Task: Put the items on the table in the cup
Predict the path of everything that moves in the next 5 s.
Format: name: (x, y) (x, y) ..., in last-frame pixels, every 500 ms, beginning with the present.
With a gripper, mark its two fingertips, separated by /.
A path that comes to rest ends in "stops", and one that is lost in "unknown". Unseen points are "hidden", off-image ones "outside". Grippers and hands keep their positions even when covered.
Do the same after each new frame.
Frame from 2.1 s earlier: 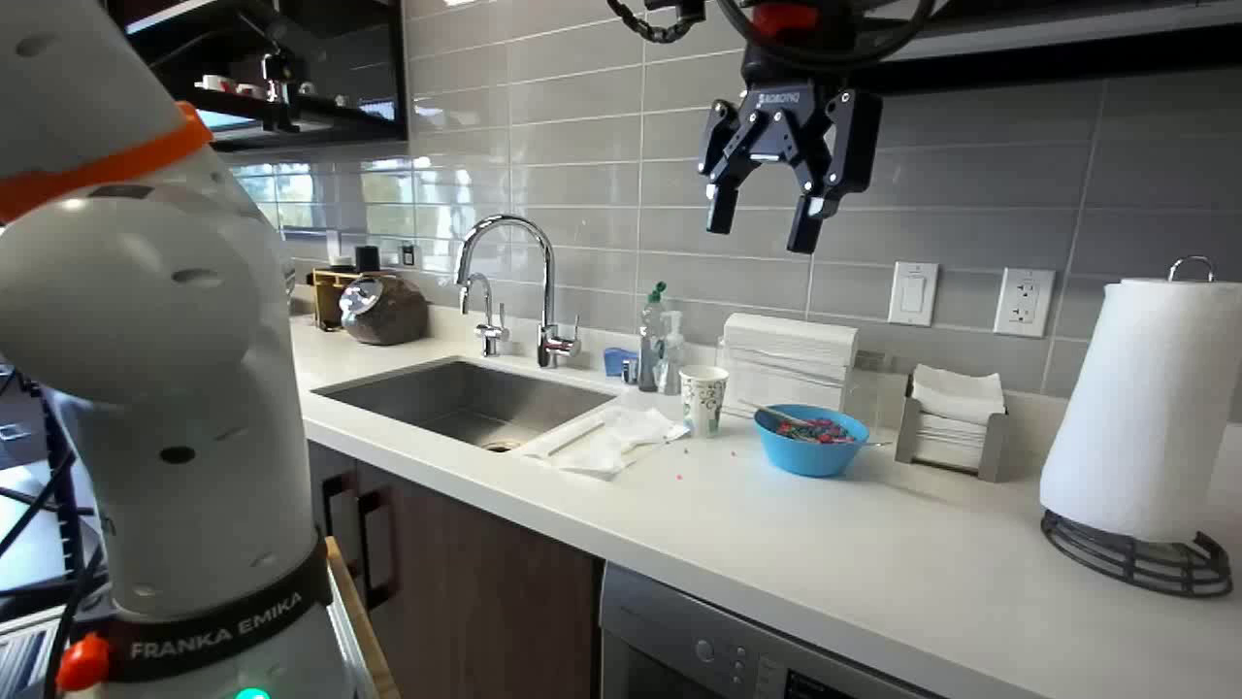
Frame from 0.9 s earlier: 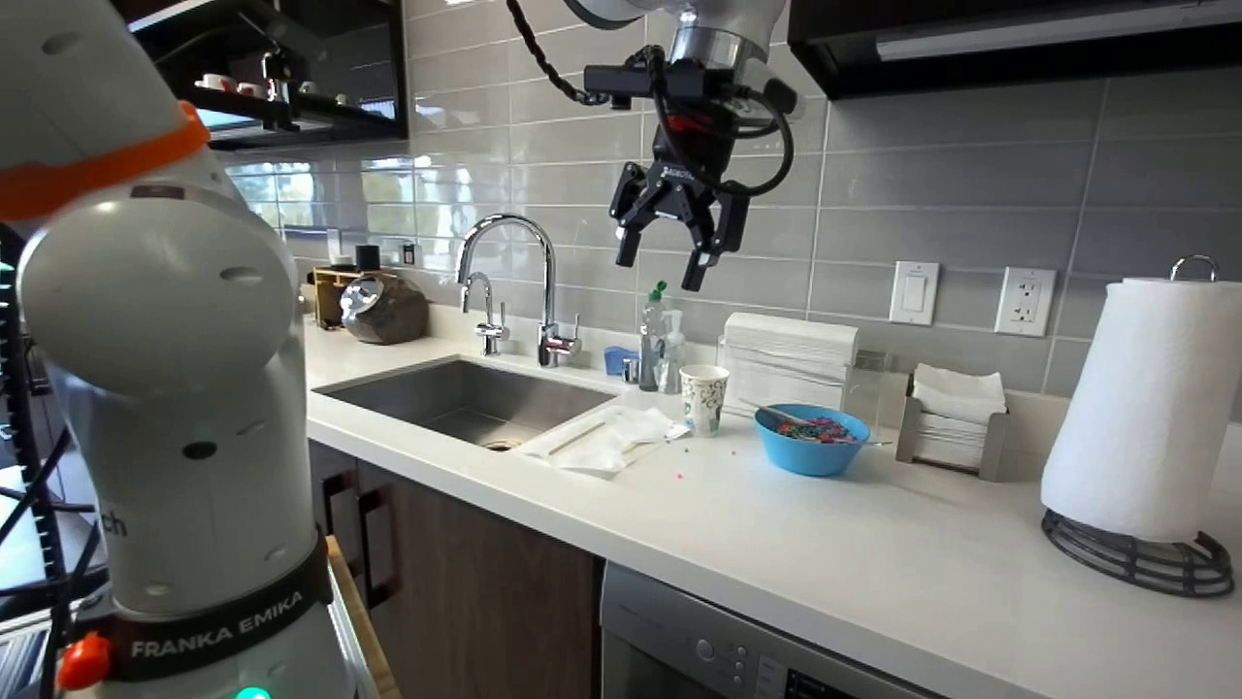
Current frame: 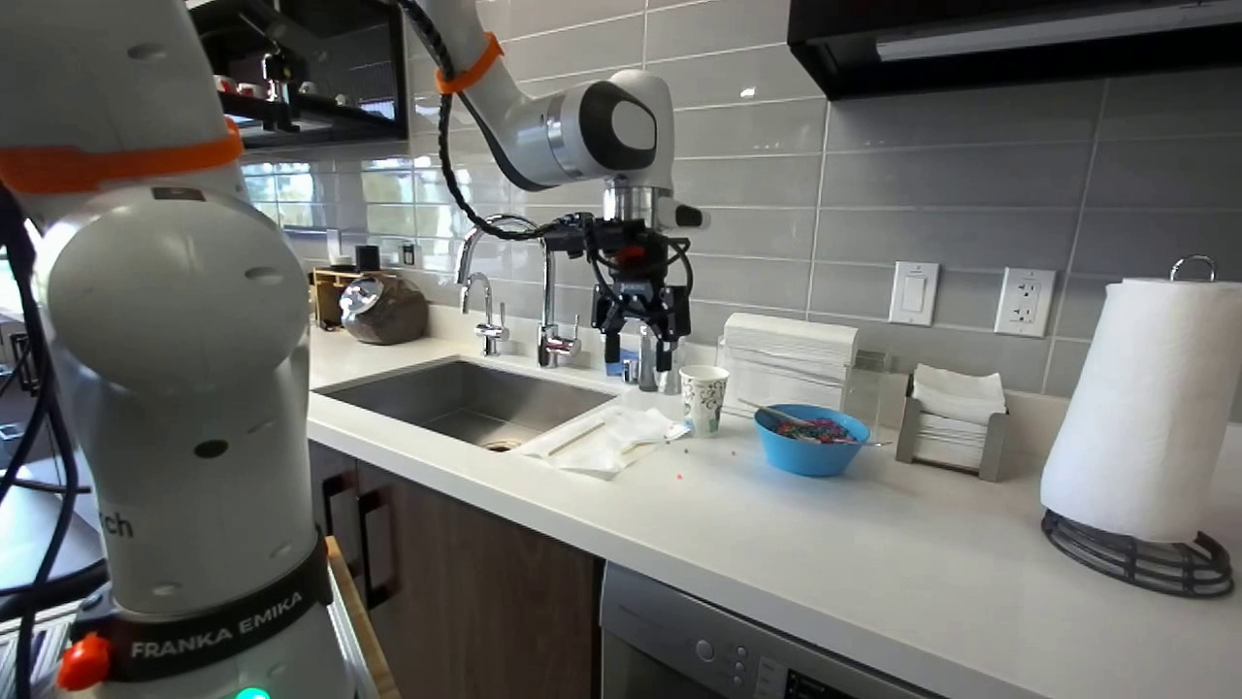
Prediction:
small red cereal piece: (679, 476) (679, 476) (679, 476) (679, 476) hidden (679, 476) (680, 474) (684, 457) (697, 412) (710, 367) (702, 358)
gripper: (663, 370)/(615, 363) (667, 378)/(620, 370) (669, 400)/(625, 388) (672, 450)/(631, 432) (677, 478)/(655, 467) (686, 479)/(669, 470) (683, 477)/(675, 473) (686, 458)/(683, 457) (710, 389)/(707, 388) (720, 355)/(717, 355) (701, 356)/(699, 356)

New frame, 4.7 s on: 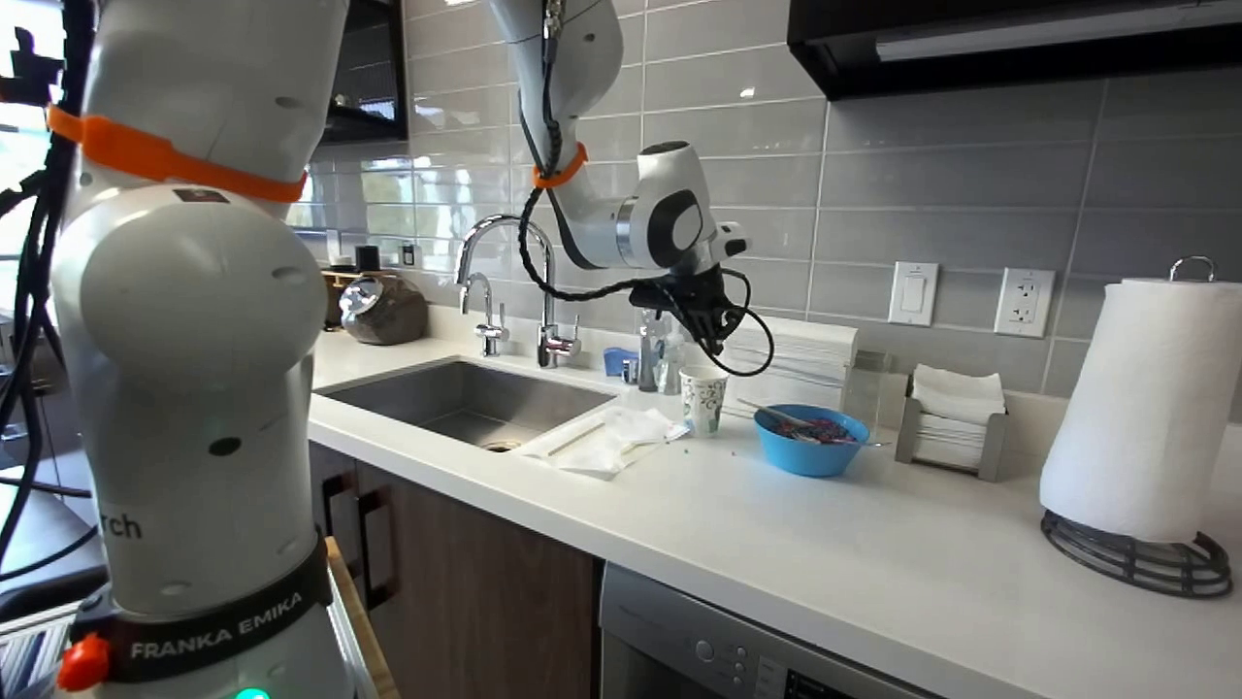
gripper: (717, 352)/(715, 351) (698, 362)/(691, 361) (718, 358)/(685, 351) (719, 356)/(674, 347) (698, 378)/(653, 368) (680, 410)/(652, 402) (682, 428)/(654, 419) (691, 441)/(671, 435) (694, 446)/(677, 441) (689, 450)/(677, 447) (687, 451)/(684, 450)

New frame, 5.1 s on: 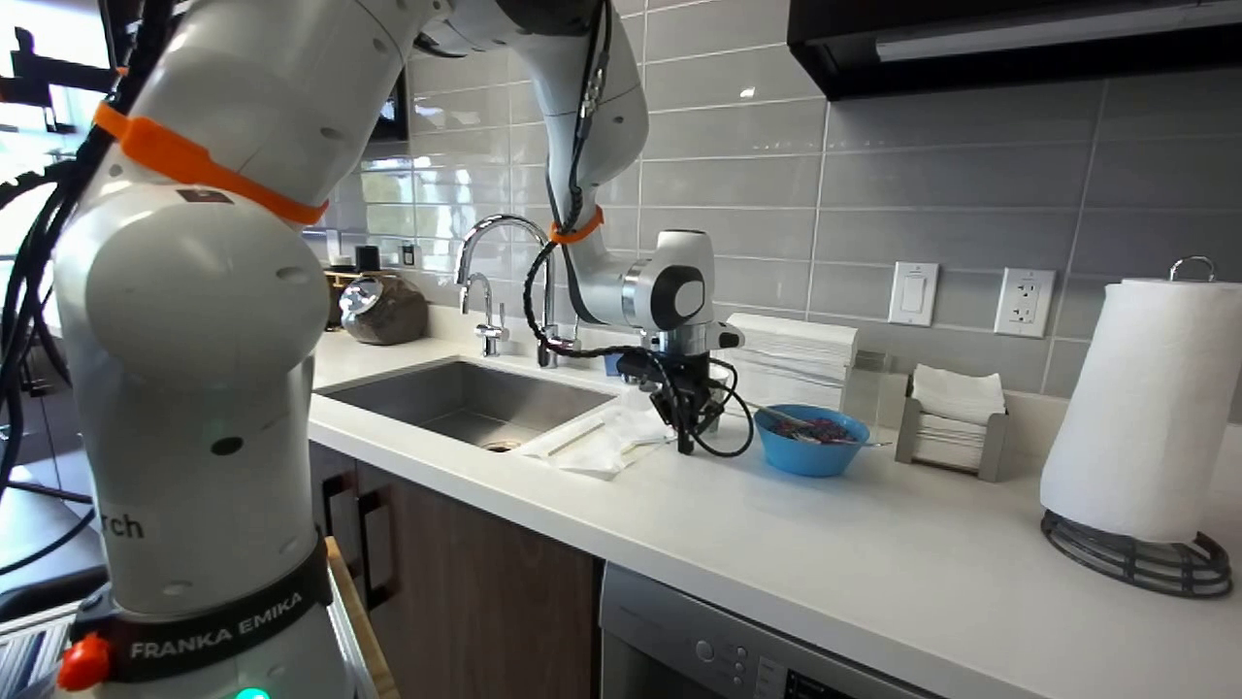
small dark cereal piece: (685, 450) (699, 418) (710, 365) (707, 354) (705, 370) hidden hidden hidden hidden hidden hidden
gripper: (687, 450)/(684, 450) (702, 420)/(699, 419) (712, 367)/(710, 366) (708, 352)/(705, 352) (707, 371)/(701, 370) (722, 356)/(691, 351) (732, 347)/(689, 341) (736, 373)/(692, 364) (735, 398)/(696, 385) (736, 398)/(698, 385) (739, 422)/(705, 406)

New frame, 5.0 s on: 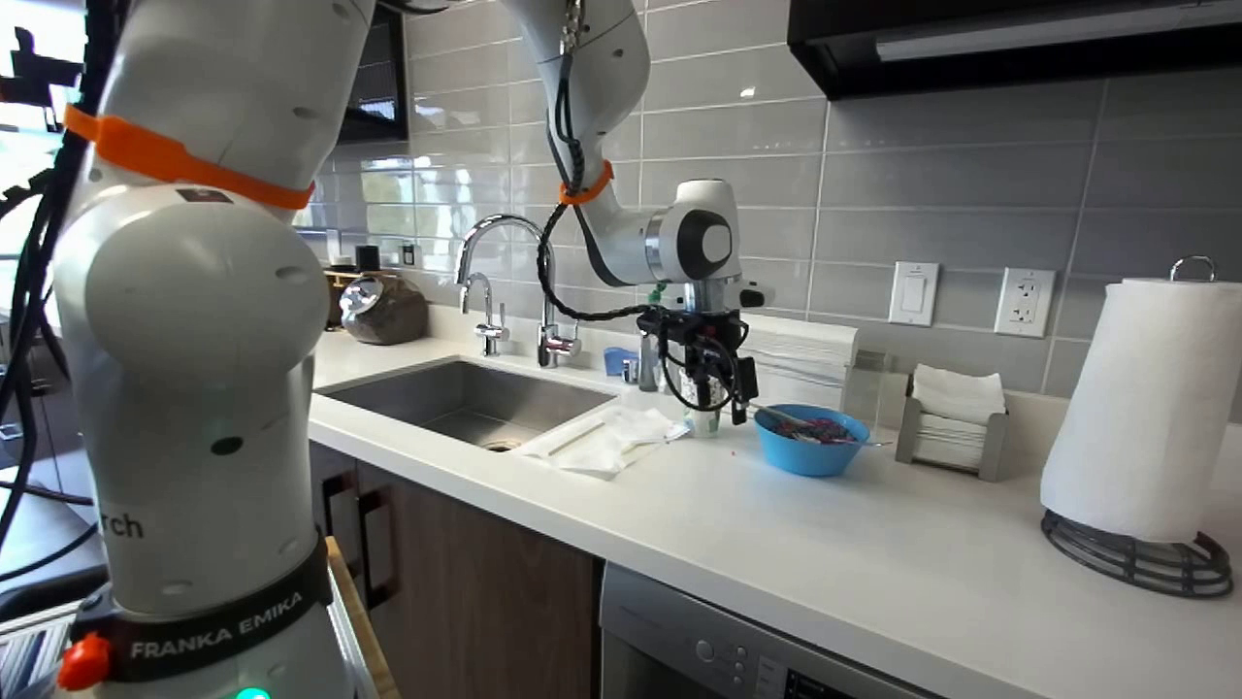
small green cereal piece: (734, 454) (734, 454) (734, 454) (734, 454) (734, 454) (734, 454) (733, 453) (732, 450) (729, 438) (719, 397) (710, 357)
gripper: (739, 422)/(705, 406) (739, 438)/(719, 428) (738, 445)/(723, 437) (741, 450)/(728, 443) (744, 453)/(732, 446) (741, 452)/(731, 446) (734, 452)/(729, 448) (736, 451)/(734, 451) (728, 440)/(727, 440) (725, 386)/(724, 385) (714, 352)/(713, 351)

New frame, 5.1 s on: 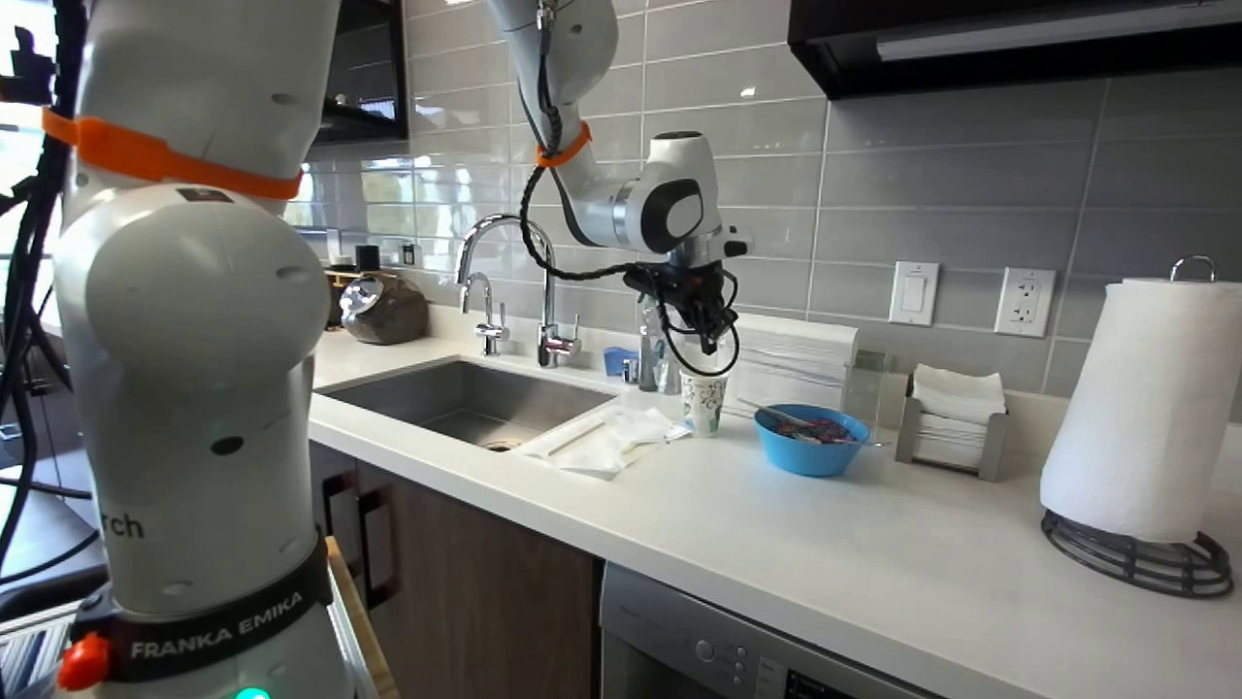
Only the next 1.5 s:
gripper: (710, 352)/(709, 351) (693, 367)/(690, 366) (707, 382)/(683, 370) (716, 338)/(680, 322)

